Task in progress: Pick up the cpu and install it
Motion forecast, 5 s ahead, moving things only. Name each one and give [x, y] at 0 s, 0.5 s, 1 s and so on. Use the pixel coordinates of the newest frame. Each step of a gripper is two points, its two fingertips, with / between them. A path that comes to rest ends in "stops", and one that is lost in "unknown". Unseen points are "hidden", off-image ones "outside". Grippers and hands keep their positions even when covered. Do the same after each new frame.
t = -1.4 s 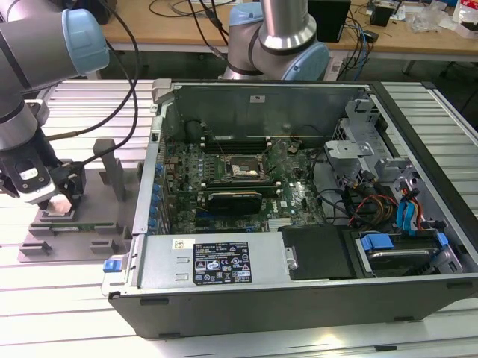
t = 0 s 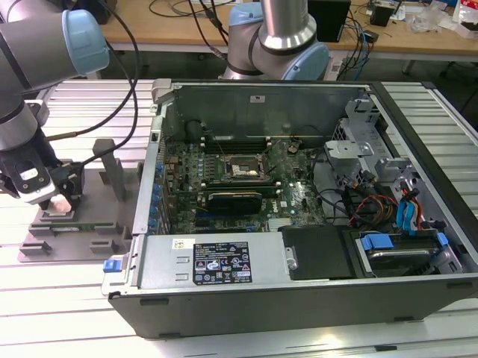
silver square CPU: [58, 204] [54, 200] [52, 196] [52, 196] [52, 195] [49, 192] [47, 190] [46, 189] [43, 186] [41, 184] [39, 182]
gripper: [79, 206]/[55, 207] [77, 202]/[52, 203] [74, 198]/[49, 200] [74, 198]/[49, 200] [74, 198]/[49, 199] [71, 193]/[45, 195] [69, 190]/[43, 192] [68, 191]/[41, 193] [67, 190]/[41, 192] [65, 186]/[38, 188] [62, 182]/[35, 183]

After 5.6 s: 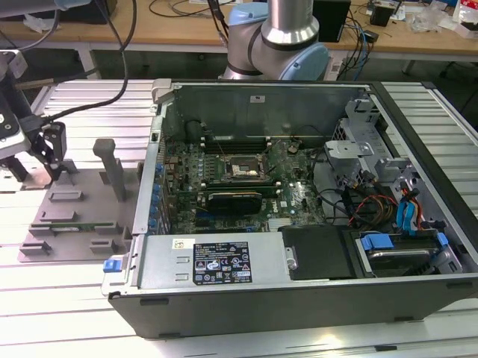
silver square CPU: [37, 179] [40, 184] [45, 191] [49, 195] [52, 195] [54, 198] [55, 201] [56, 202] [57, 204] stops
gripper: [61, 180]/[33, 181] [64, 186]/[37, 188] [68, 192]/[41, 195] [70, 196]/[44, 198] [73, 195]/[47, 198] [75, 199]/[49, 202] [75, 202]/[50, 204] [78, 202]/[50, 204] stops

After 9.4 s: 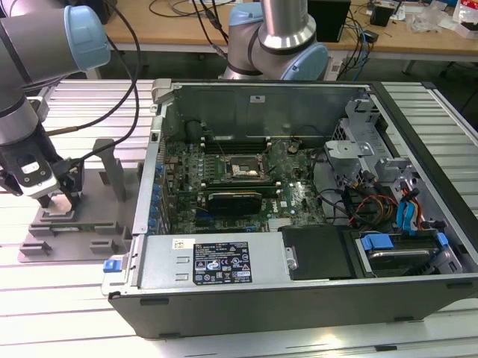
silver square CPU: [58, 205] [58, 205] [58, 205] [58, 205] [58, 205] [58, 205] [58, 205] [58, 205] [57, 202] [55, 199] [52, 195]
gripper: [79, 203]/[55, 205] [80, 203]/[53, 205] [80, 206]/[51, 208] [80, 205]/[52, 208] [80, 206]/[52, 208] [80, 205]/[53, 207] [81, 205]/[53, 208] [79, 206]/[54, 208] [79, 205]/[54, 207] [76, 201]/[51, 203] [73, 196]/[47, 198]

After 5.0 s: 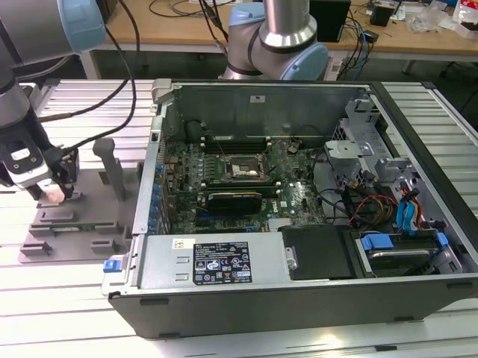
silver square CPU: [52, 195] [47, 188] [41, 182] [36, 175] [33, 171] [32, 170] [19, 151] [10, 136] [3, 123] [10, 119] [17, 114]
gripper: [73, 196]/[47, 198] [70, 191]/[43, 193] [65, 183]/[38, 185] [60, 175]/[31, 177] [58, 172]/[29, 174] [56, 168]/[26, 170] [48, 156]/[17, 158] [40, 141]/[7, 143] [32, 127]/outside [26, 116]/outside [39, 116]/[4, 118]

